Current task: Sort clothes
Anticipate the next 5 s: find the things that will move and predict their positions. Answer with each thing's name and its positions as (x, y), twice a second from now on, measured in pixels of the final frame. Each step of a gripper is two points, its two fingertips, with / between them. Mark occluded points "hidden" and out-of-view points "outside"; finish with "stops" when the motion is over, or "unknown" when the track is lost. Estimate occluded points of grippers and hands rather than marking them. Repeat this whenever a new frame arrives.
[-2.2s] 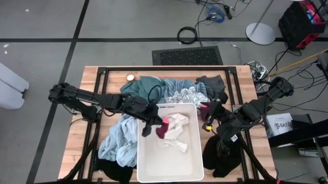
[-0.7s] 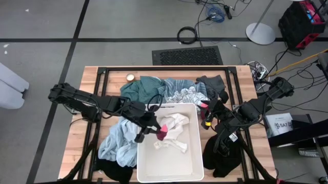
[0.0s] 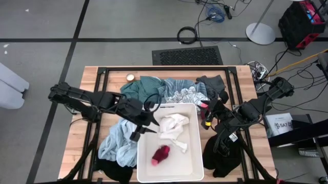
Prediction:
maroon sock with pink toe: (206, 114) (206, 114) (206, 115) (207, 116) (207, 116) (207, 115) (205, 111) (202, 106) (198, 101) (196, 101) (194, 101)
robot's left gripper: (159, 125)/(157, 132) (159, 118)/(157, 125) (159, 117)/(157, 124) (159, 117)/(157, 124) (158, 117)/(157, 124) (158, 118)/(157, 125) (158, 118)/(157, 125) (163, 116)/(162, 123) (182, 107)/(182, 114) (189, 101)/(191, 108) (191, 102)/(192, 109)
robot's right gripper: (198, 105)/(201, 101) (208, 97)/(212, 95) (208, 104)/(211, 102) (207, 105)/(210, 103) (208, 111)/(212, 109) (205, 109)/(205, 109) (205, 106)/(205, 106) (201, 103)/(201, 103) (199, 99)/(199, 99) (197, 100)/(197, 100) (195, 100)/(195, 100)

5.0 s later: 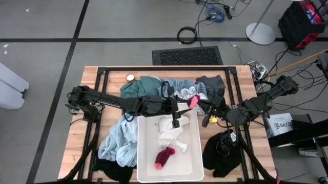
maroon sock with pink toe: (194, 101) (192, 101) (187, 104) (173, 114) (168, 130) (170, 139) (175, 144) (178, 150) stops
robot's left gripper: (191, 102)/(192, 109) (191, 103)/(192, 103) (188, 97)/(188, 97) (170, 110)/(170, 110) (168, 128)/(168, 128) (169, 134)/(169, 135) (164, 128)/(163, 134) (164, 99)/(164, 104) (157, 87)/(157, 92) stops
robot's right gripper: (195, 100)/(195, 100) (194, 103)/(194, 103) (198, 110)/(200, 103) (203, 112)/(204, 105) (202, 110)/(204, 103) (202, 111)/(204, 104) (202, 111)/(204, 104) (204, 107)/(207, 100) (203, 104)/(206, 99) (200, 104)/(203, 100) (199, 103)/(199, 103)

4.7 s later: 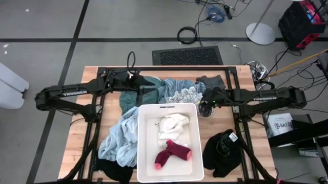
white patterned garment: (188, 99) (187, 98) (187, 84) (186, 82) (185, 80) (186, 81) (182, 80) (159, 81) (151, 94) (153, 112) (166, 129)
robot's left gripper: (155, 85)/(156, 89) (157, 88)/(156, 92) (160, 86)/(159, 91) (170, 88)/(170, 93) (176, 84)/(177, 94) (186, 81)/(187, 89) (180, 81)/(180, 82) (150, 68)/(150, 68) (138, 67)/(138, 67) (146, 110)/(145, 111) (168, 126)/(168, 126)
robot's right gripper: (200, 104)/(202, 100) (196, 99)/(196, 98) (201, 70)/(201, 70) (200, 60)/(200, 60) (196, 61)/(196, 61) (192, 63)/(192, 63) (199, 62)/(199, 62) (191, 78)/(191, 75) (201, 77)/(202, 70) stops

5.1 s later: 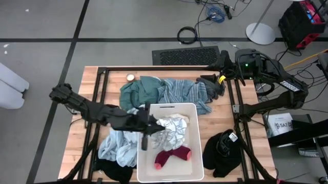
white patterned garment: (168, 132) (163, 131) (161, 131) stops
light blue shirt: (121, 140) (121, 140) (121, 140) (121, 140) (121, 140) (121, 140) (125, 128) (129, 114) (130, 90) (135, 93) (133, 101)
robot's left gripper: (169, 126)/(169, 126) (160, 123)/(160, 125) (158, 124)/(158, 132) (135, 114)/(137, 121) (123, 100)/(127, 107) (124, 109)/(127, 115) (131, 112)/(131, 112) (140, 84)/(140, 84) (126, 49)/(126, 49) (135, 51)/(135, 51) (134, 67)/(134, 67)
robot's right gripper: (201, 76)/(202, 70) (202, 78)/(203, 72) (202, 78)/(203, 72) (202, 79)/(204, 73) (199, 86)/(200, 80) (196, 85)/(197, 80) (195, 85)/(197, 79) (192, 81)/(192, 75) (186, 82)/(186, 75) (169, 78)/(168, 71) (157, 85)/(155, 79)

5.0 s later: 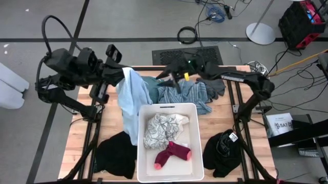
light blue shirt: (133, 101) (134, 98) (136, 96) (138, 95) (141, 97) (145, 99) (160, 94) (175, 88) (181, 88) (187, 88) (186, 88)
robot's left gripper: (134, 67)/(134, 67) (140, 69)/(140, 69) (143, 63)/(143, 63) (148, 47)/(148, 47) (163, 57)/(163, 57) (168, 61)/(168, 61) (150, 58)/(154, 65) (153, 68)/(156, 75) (159, 96)/(158, 103) (162, 108)/(164, 115) (160, 104)/(164, 109)
robot's right gripper: (157, 85)/(155, 79) (142, 98)/(140, 94) (161, 81)/(160, 76) (167, 79)/(164, 68) (166, 75)/(164, 65) (161, 75)/(160, 67) (185, 69)/(185, 68) (224, 57)/(224, 57) (223, 58)/(223, 58) (221, 58)/(221, 58) (218, 59)/(218, 59)

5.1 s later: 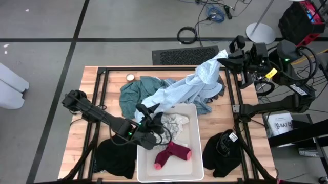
light blue shirt: (186, 88) (193, 83) (180, 69) (176, 38) (177, 52) (177, 70) (174, 74) (172, 78) (173, 86) stops
robot's left gripper: (160, 103)/(164, 108) (159, 98)/(159, 98) (146, 48)/(146, 48) outside (133, 19)/(133, 19) (136, 68)/(136, 68) (131, 57)/(131, 57) (138, 57)/(138, 57) (141, 82)/(141, 82) (140, 90)/(140, 91) (141, 88)/(142, 89)
robot's right gripper: (218, 59)/(218, 59) (218, 57)/(218, 57) (218, 28)/(218, 28) outside (221, 7)/(221, 7) (231, 58)/(231, 58) (216, 51)/(216, 51) (202, 57)/(202, 57) (204, 80)/(204, 80) (204, 89)/(204, 88) (206, 96)/(208, 92)

